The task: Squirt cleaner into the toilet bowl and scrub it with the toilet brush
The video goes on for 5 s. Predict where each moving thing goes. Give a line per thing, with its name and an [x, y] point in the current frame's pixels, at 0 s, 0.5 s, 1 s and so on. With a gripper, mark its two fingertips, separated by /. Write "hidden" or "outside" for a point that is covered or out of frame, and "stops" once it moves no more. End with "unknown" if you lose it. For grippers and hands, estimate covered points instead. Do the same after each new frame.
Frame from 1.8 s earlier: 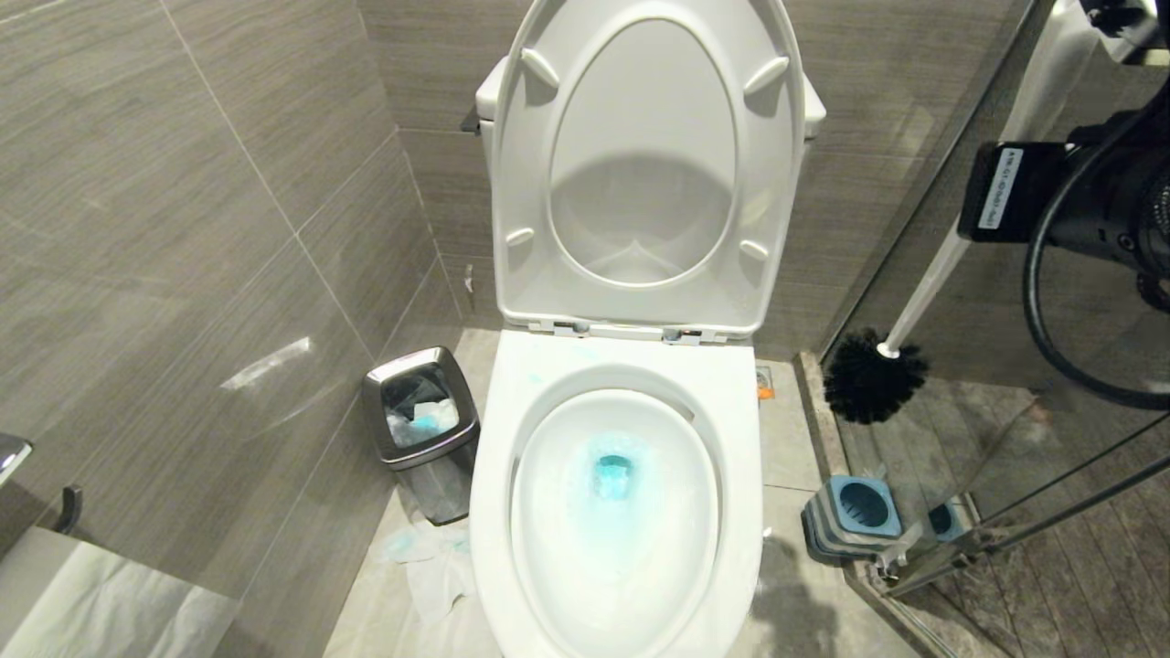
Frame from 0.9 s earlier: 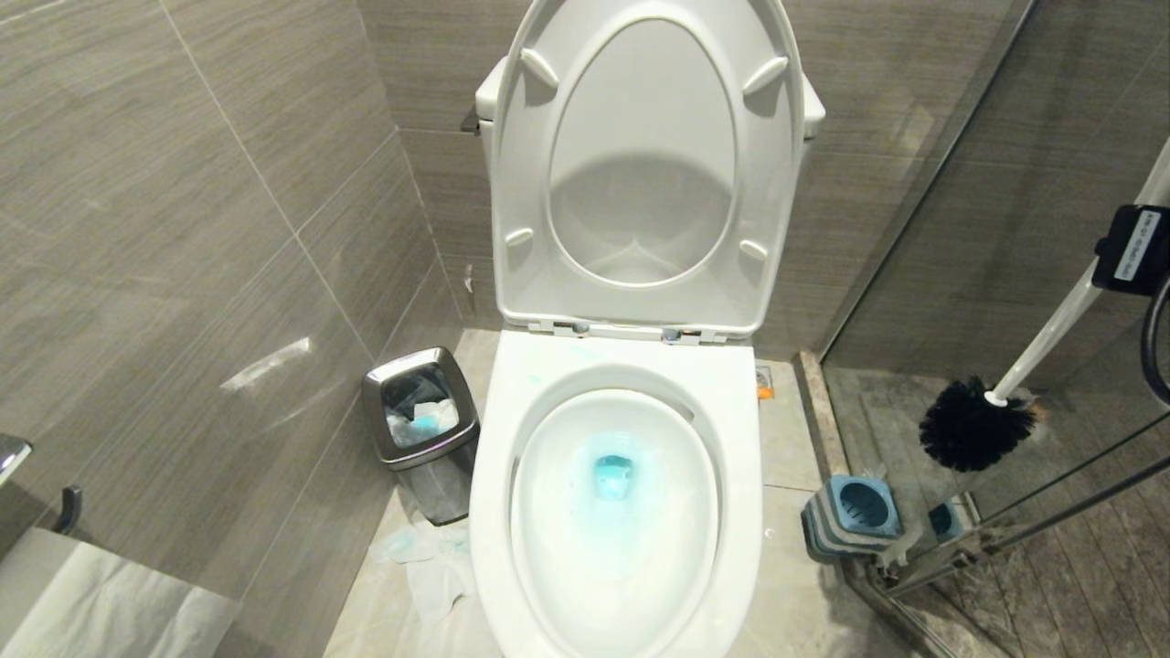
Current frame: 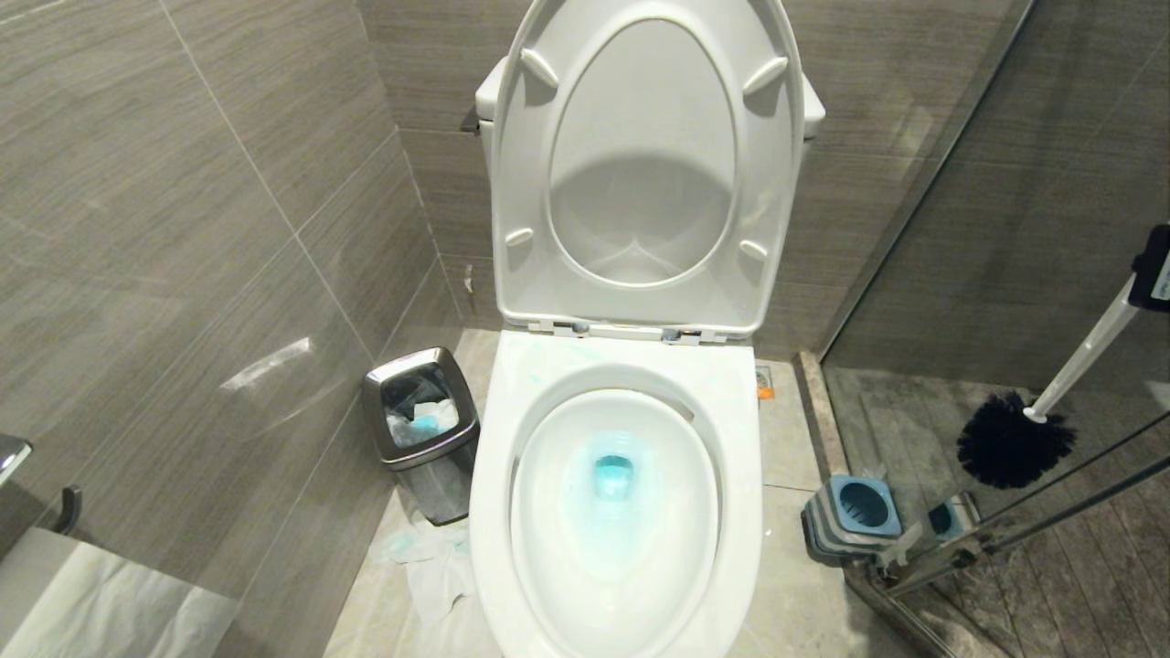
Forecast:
white toilet brush with black bristles: [1068, 373] [1056, 368] [1000, 353] [967, 377] [951, 418] [943, 434] [940, 435] [937, 433] [935, 430] stops
robot's right gripper: [1151, 263]/[1165, 265] [1125, 285]/[1138, 286] [1024, 318]/[1034, 319] [988, 353]/[997, 355] [968, 400]/[977, 401] [957, 429]/[965, 431] [957, 422]/[965, 424] [953, 421]/[960, 422] stops

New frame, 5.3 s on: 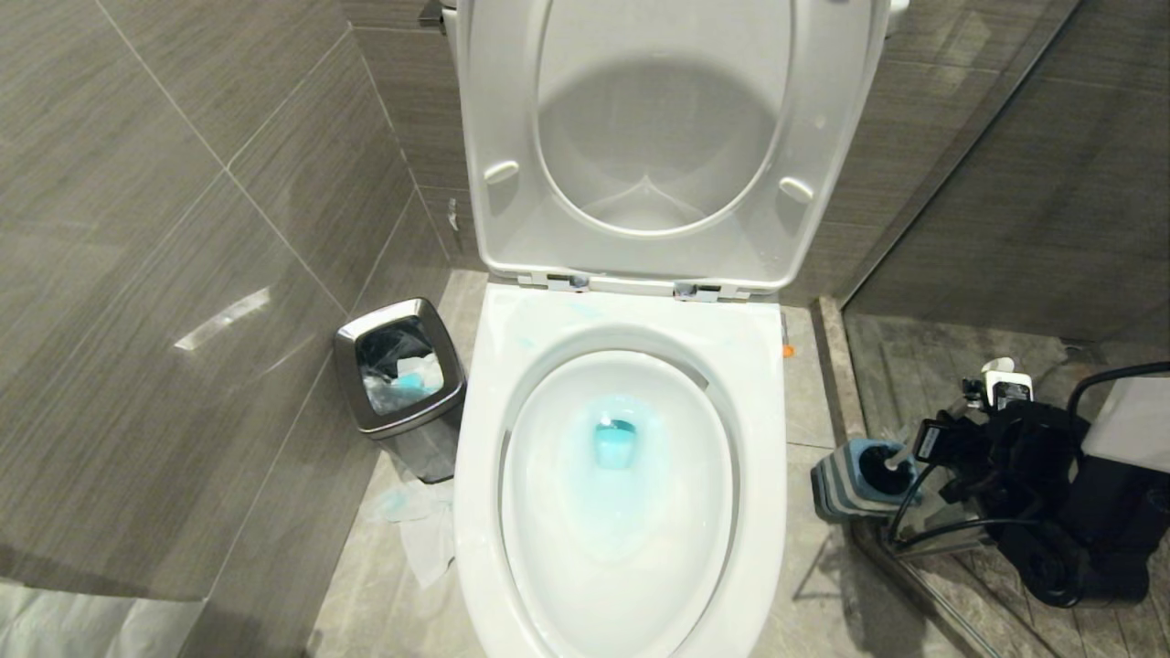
robot's right gripper: [946, 420]/[953, 422] [937, 423]/[944, 424] [936, 430]/[943, 431] [936, 427]/[943, 428] [916, 423]/[960, 429] [909, 435]/[978, 443] [940, 434]/[1027, 443] [980, 438]/[1076, 442] [1061, 402]/[1079, 402] [1113, 313]/[1116, 313] [1165, 237]/[1168, 236]

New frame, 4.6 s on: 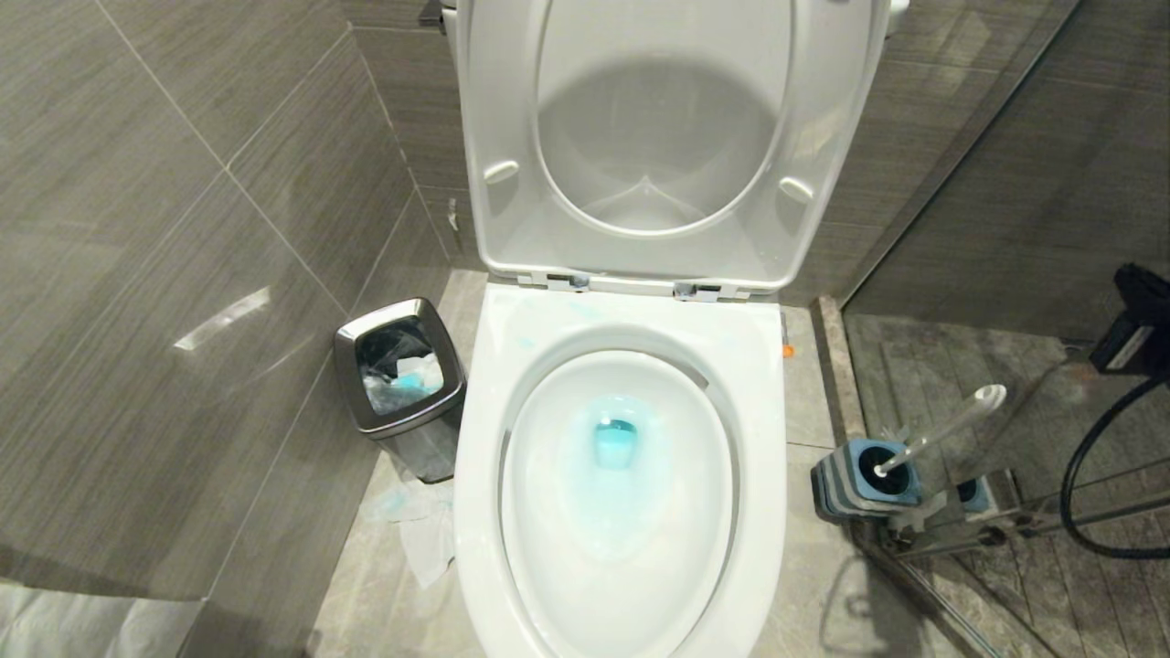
robot's right gripper: [1128, 278]/[1130, 278] outside outside outside outside outside outside outside outside outside outside

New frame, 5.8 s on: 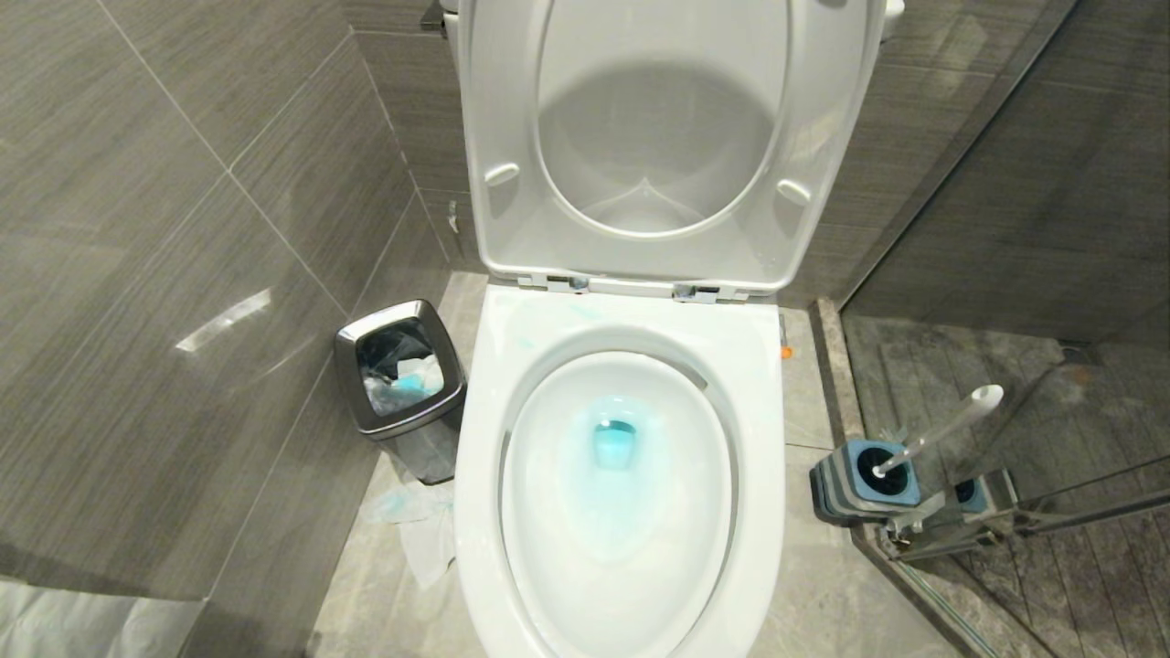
robot's left gripper: outside outside outside outside outside outside outside outside outside [84, 84]/[85, 82] outside

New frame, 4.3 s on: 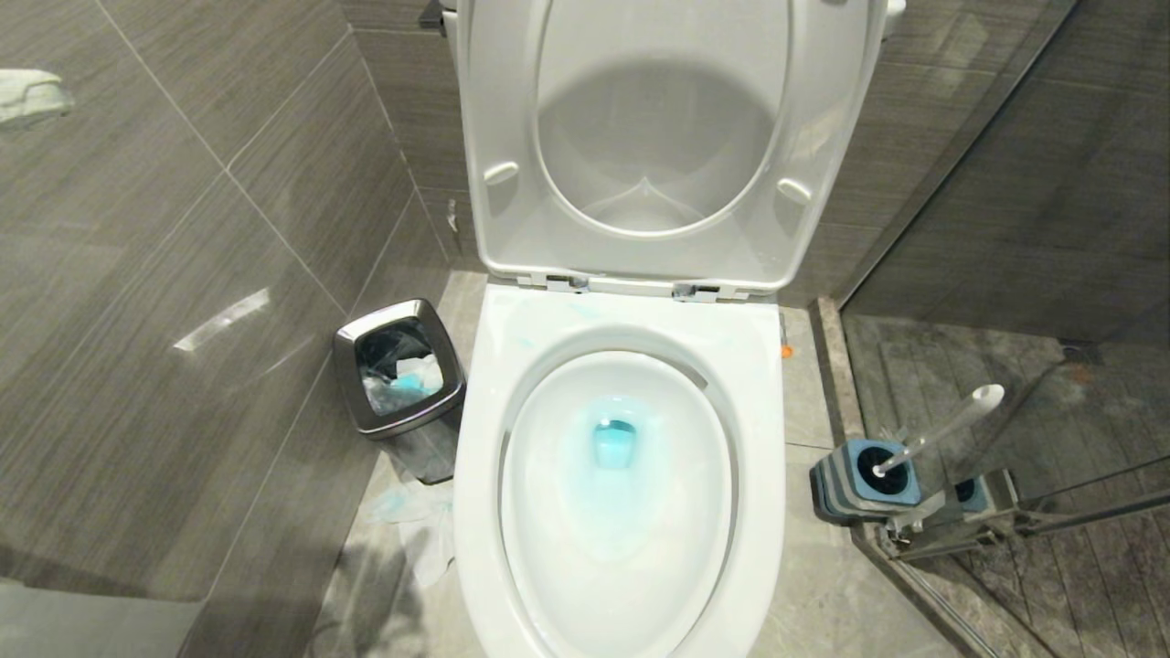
white toilet brush with black bristles: [931, 439] [931, 439] [931, 439] [931, 439] [931, 439] [931, 439] [931, 439] [931, 439] [944, 430] [952, 425] [964, 419]
robot's left gripper: [47, 87]/[48, 85] [134, 50]/[135, 49] outside outside outside outside outside outside outside outside outside

